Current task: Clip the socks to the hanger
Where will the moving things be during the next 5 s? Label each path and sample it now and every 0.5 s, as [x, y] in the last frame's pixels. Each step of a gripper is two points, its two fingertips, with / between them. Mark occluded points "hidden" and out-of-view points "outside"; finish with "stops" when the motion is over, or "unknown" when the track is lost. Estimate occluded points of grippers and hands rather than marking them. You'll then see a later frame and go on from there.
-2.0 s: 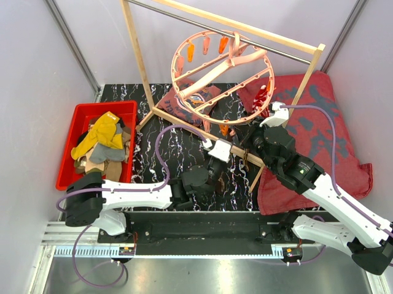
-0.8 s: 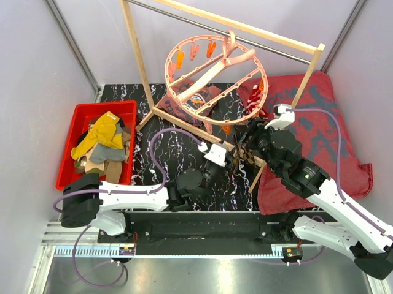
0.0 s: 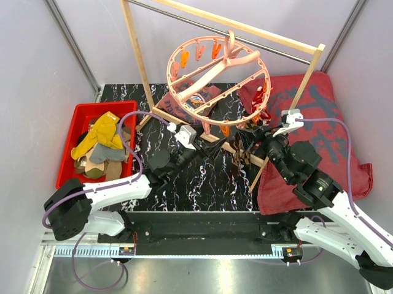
brown argyle sock: [241, 152] [240, 152] [240, 153] [242, 151] [243, 148] [242, 149] [240, 149] [235, 150] [232, 150] [234, 152] [243, 153]
red and white striped socks: [260, 104] [260, 103] [260, 102] [257, 98] [254, 94] [253, 95] [252, 96] [253, 99] [254, 102] [255, 100] [255, 98]
robot's left gripper: [211, 125]/[226, 138] [216, 128]/[229, 142] [222, 129]/[231, 140] [229, 135]/[238, 147] [230, 134]/[239, 145] [230, 134]/[240, 146] [225, 134]/[236, 148] [213, 126]/[226, 138] [214, 121]/[224, 130] [221, 126]/[225, 129] [227, 126]/[232, 130]
robot's right gripper: [238, 129]/[252, 126] [223, 135]/[231, 131] [222, 129]/[231, 127] [227, 122]/[236, 121] [225, 122]/[234, 121] [228, 124]/[232, 123] [228, 124]/[234, 124] [230, 124]/[237, 124] [230, 125]/[237, 124] [219, 132]/[229, 129] [225, 127]/[236, 125]

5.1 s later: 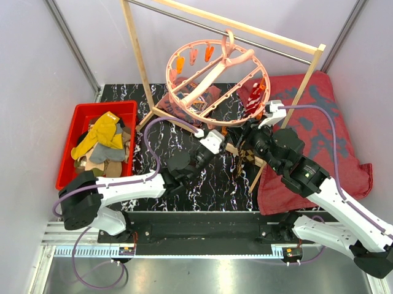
red and white striped socks: [255, 98] [261, 96] [255, 94] [257, 94] [255, 95] [256, 95] [257, 95] [260, 95] [262, 94] [257, 95] [264, 94]
robot's left gripper: [228, 127]/[232, 130] [229, 128]/[234, 131] [229, 131]/[241, 141] [227, 128]/[239, 139] [230, 132]/[238, 141] [233, 131]/[239, 139] [235, 134]/[236, 136] [234, 134]/[234, 135] [236, 135]/[238, 137] [235, 134]/[237, 136] [233, 133]/[239, 138]

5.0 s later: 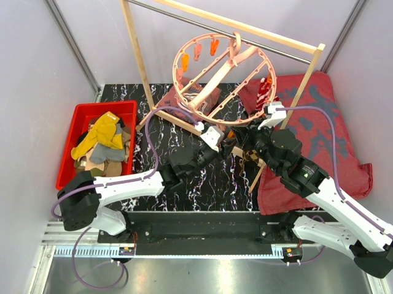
yellow sock: [110, 135] [110, 135] [110, 135] [110, 135] [110, 135] [111, 136] [114, 134] [139, 137] [165, 140] [199, 152] [219, 154]
red and white striped socks: [265, 94] [257, 95] [257, 94] [257, 95] [254, 97] [262, 95] [257, 97] stops
robot's left gripper: [233, 133]/[239, 138] [209, 132]/[226, 145] [145, 139]/[165, 142] [103, 125]/[118, 122] [106, 131]/[113, 130] [105, 125]/[105, 125] [105, 127]/[105, 127] [104, 104]/[104, 104] [155, 122]/[155, 122] [205, 147]/[205, 147] [222, 146]/[222, 146]

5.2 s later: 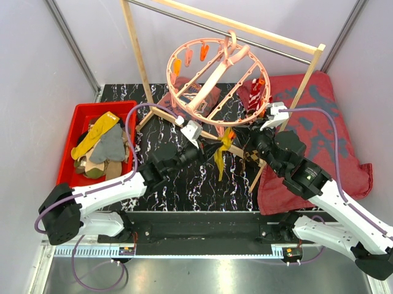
pink round clip hanger: [218, 81] [218, 81] [218, 81] [219, 79] [219, 81] [218, 81] [222, 83] [226, 84] [231, 81] [229, 82] [226, 83]
yellow sock: [222, 151] [222, 152] [225, 152] [234, 152] [230, 152] [232, 152] [238, 154] [245, 155] [247, 155] stops
brown argyle sock: [251, 151] [251, 151] [251, 151] [254, 149] [254, 147] [254, 146] [256, 145] [258, 142] [260, 139] [259, 137] [259, 135]
red and white striped socks: [256, 96] [256, 95] [256, 95] [257, 96] [258, 96] [254, 97] [260, 94] [261, 93] [265, 91] [260, 90] [256, 89]
robot's left gripper: [222, 143]/[222, 143] [225, 140]/[225, 140] [225, 140]/[226, 140] [216, 134]/[228, 146] [212, 126]/[225, 139] [221, 127]/[226, 133] [227, 132]/[231, 135] [234, 133]/[238, 136] [233, 133]/[239, 137] [223, 134]/[236, 145] [229, 132]/[241, 145]
robot's right gripper: [235, 127]/[237, 127] [232, 128]/[234, 127] [227, 127]/[240, 126] [233, 125]/[247, 124] [237, 126]/[251, 124] [231, 134]/[244, 128] [225, 134]/[236, 130] [232, 130]/[241, 129] [238, 129]/[241, 129] [244, 128]/[244, 128] [244, 128]/[244, 128]

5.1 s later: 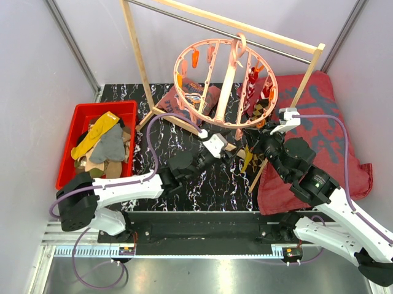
robot's left gripper: [231, 132]/[243, 144] [239, 134]/[241, 136] [239, 134]/[241, 136] [240, 136]/[241, 138] [240, 137]/[242, 139] [240, 137]/[242, 140] [219, 137]/[234, 151] [146, 136]/[165, 138] [109, 120]/[122, 117] [103, 116]/[111, 113] [110, 119]/[111, 118]
robot's right gripper: [244, 128]/[244, 128] [242, 129]/[244, 128] [239, 130]/[252, 129] [229, 135]/[244, 130] [231, 131]/[244, 128] [235, 129]/[238, 129] stops

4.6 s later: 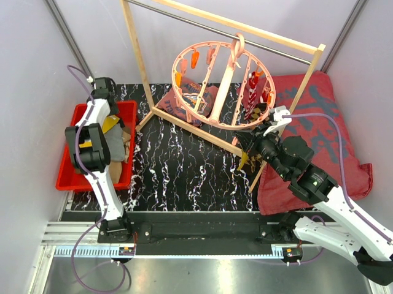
pink round clip hanger: [223, 85] [224, 84] [225, 83] [225, 83] [224, 84] [223, 85] [221, 85] [219, 86] [218, 86] [218, 87] [215, 81]
yellow sock: [245, 154] [245, 154] [244, 154] [244, 154] [245, 154] [245, 154] [245, 154] [246, 154] [246, 154] [248, 153] [240, 148]
yellow sock: [98, 131] [96, 131] [97, 129] [114, 123] [167, 133] [203, 141] [214, 144] [225, 147] [229, 150] [227, 153] [211, 155]
robot's left gripper: [104, 116]/[111, 114] [110, 118]/[110, 118] [99, 106]/[100, 106] [117, 106]/[117, 106] [164, 114]/[164, 114] [210, 127]/[210, 127] [224, 131]/[224, 131] [229, 133]/[229, 133] [232, 133]/[232, 133] [233, 134]/[234, 135] [203, 133]/[216, 137]
robot's right gripper: [236, 131]/[238, 130] [235, 131]/[237, 130] [235, 131]/[237, 130] [235, 131]/[237, 130] [235, 130]/[237, 130] [236, 130]/[238, 130] [236, 129]/[238, 129] [235, 128]/[237, 128] [234, 129]/[237, 128] [229, 131]/[245, 128] [233, 132]/[254, 128]

